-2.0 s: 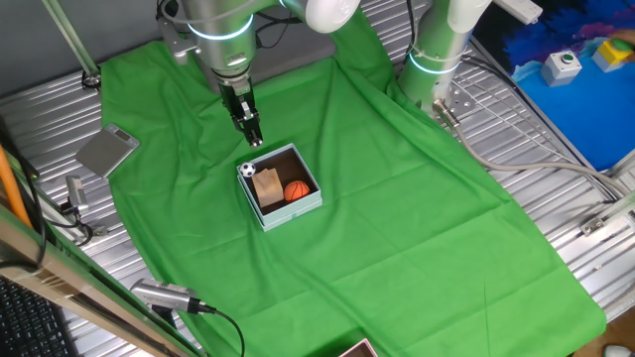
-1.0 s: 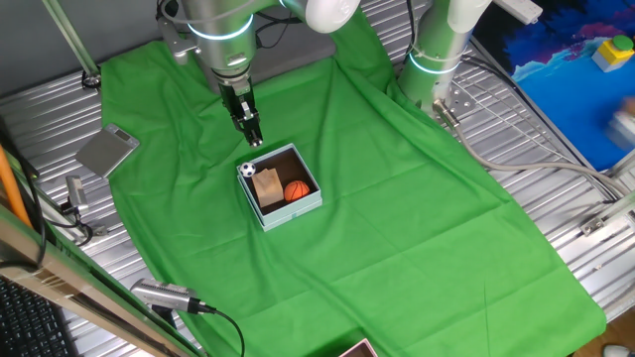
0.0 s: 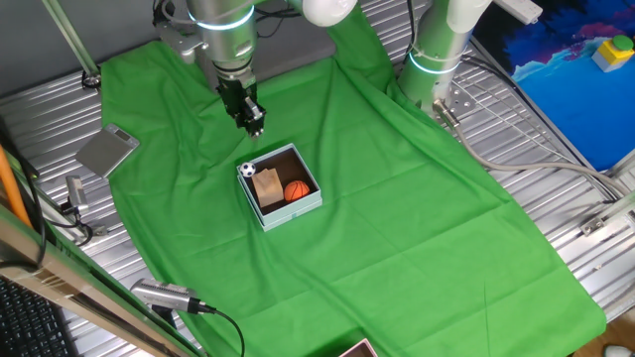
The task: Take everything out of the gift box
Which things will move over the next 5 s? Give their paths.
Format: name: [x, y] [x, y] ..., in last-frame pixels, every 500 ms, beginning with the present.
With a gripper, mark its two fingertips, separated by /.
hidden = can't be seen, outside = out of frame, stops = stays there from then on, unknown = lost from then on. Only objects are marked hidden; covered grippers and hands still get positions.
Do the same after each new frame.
gripper: [254, 137]/[239, 123] [242, 134]/[241, 134] [228, 141]/[228, 141] [216, 148]/[216, 148] [214, 152]/[214, 152] [219, 159]/[219, 159] [228, 161]/[228, 161] [238, 162]/[238, 162] [238, 162]/[238, 162] [239, 162]/[238, 162] [246, 160]/[236, 162]

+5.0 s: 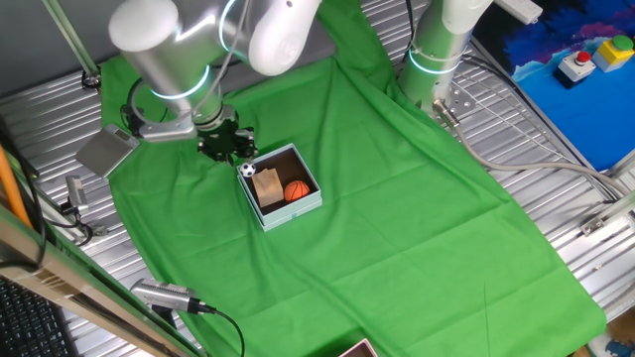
small soccer ball: [247, 170] [247, 170] [249, 169] [252, 168] [256, 167] [263, 164] [288, 166] [285, 165] [280, 166] [277, 167] hidden
gripper: [246, 160]/[236, 162] [255, 159]/[239, 161] [258, 162]/[242, 163] [257, 162]/[240, 164] [256, 163]/[240, 164] [260, 161]/[243, 163] [261, 161]/[245, 162] [269, 162]/[252, 163] [271, 169]/[254, 169] [271, 170]/[255, 169] [272, 174]/[248, 168]

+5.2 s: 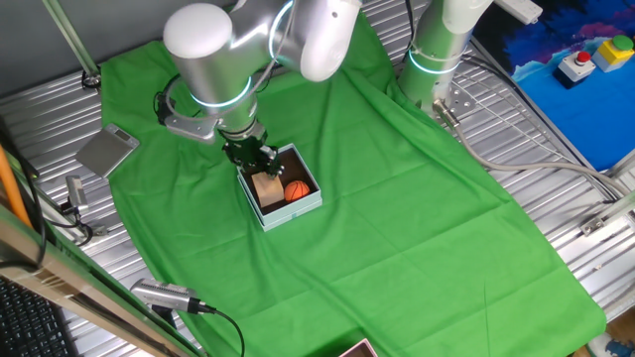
small wooden cube: [267, 178] [267, 178] [267, 178] [267, 178] [265, 175] [257, 162] [243, 139] [240, 134] [239, 132] [233, 129] [219, 125]
gripper: [272, 174]/[248, 168] [271, 179]/[249, 169] [273, 185]/[254, 172] [275, 185]/[256, 171] [271, 181]/[261, 175] [268, 172]/[259, 166] [258, 145]/[247, 142] [245, 129]/[234, 127] [246, 129]/[234, 126] [247, 130]/[235, 128] [228, 119]/[217, 117]

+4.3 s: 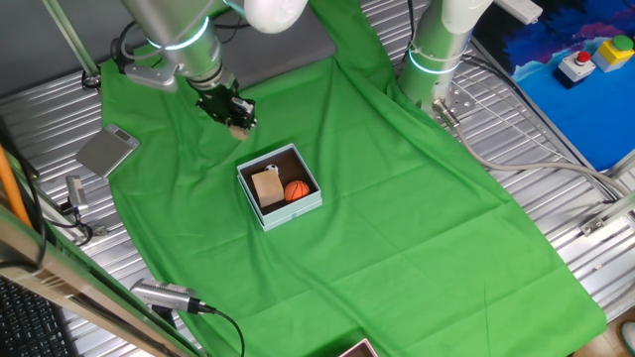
small wooden cube: [239, 131] [225, 127] [211, 123] [199, 120] [200, 119] [198, 121] [193, 124] [186, 129] [179, 135] [180, 138] [181, 140]
gripper: [247, 130]/[235, 128] [228, 118]/[216, 117] [211, 115]/[200, 115] [206, 118]/[195, 118] [207, 118]/[196, 118] [207, 118]/[196, 117] [197, 125]/[186, 123] [192, 130]/[181, 128] [185, 135]/[175, 133] [187, 139]/[176, 137] [187, 140]/[176, 138]

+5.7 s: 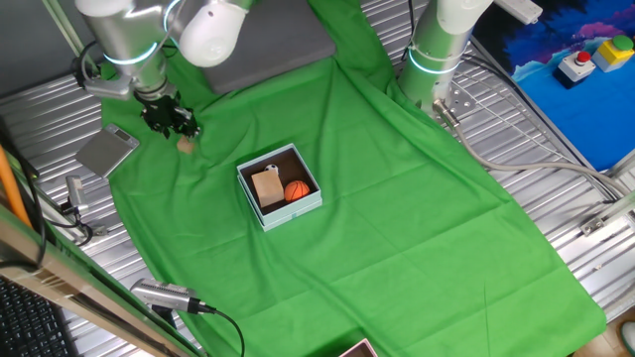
gripper: [187, 139]/[172, 137] [190, 127]/[167, 125] [206, 131]/[191, 128] [205, 131]/[204, 131] [205, 130]/[205, 130] [209, 135]/[209, 135] [233, 153]/[233, 153] [254, 160]/[254, 160] [253, 160]/[253, 160] [257, 161]/[249, 160] [269, 171]/[253, 170]

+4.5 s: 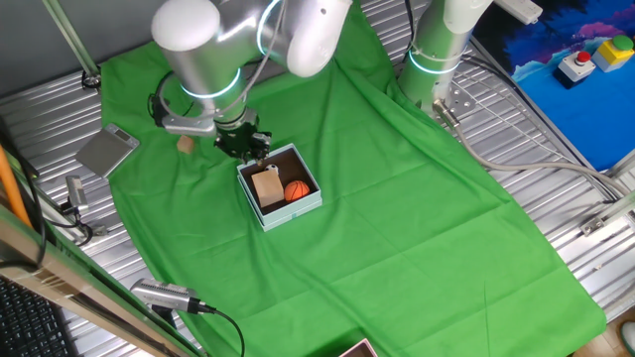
gripper: [257, 160]/[249, 160] [268, 170]/[253, 169] [276, 173]/[252, 173] [280, 177]/[255, 178] [283, 176]/[250, 179] [284, 176]/[250, 179] [284, 176]/[251, 178] [283, 175]/[250, 178] [281, 172]/[249, 178] [282, 176]/[249, 182] [282, 182]/[250, 188]

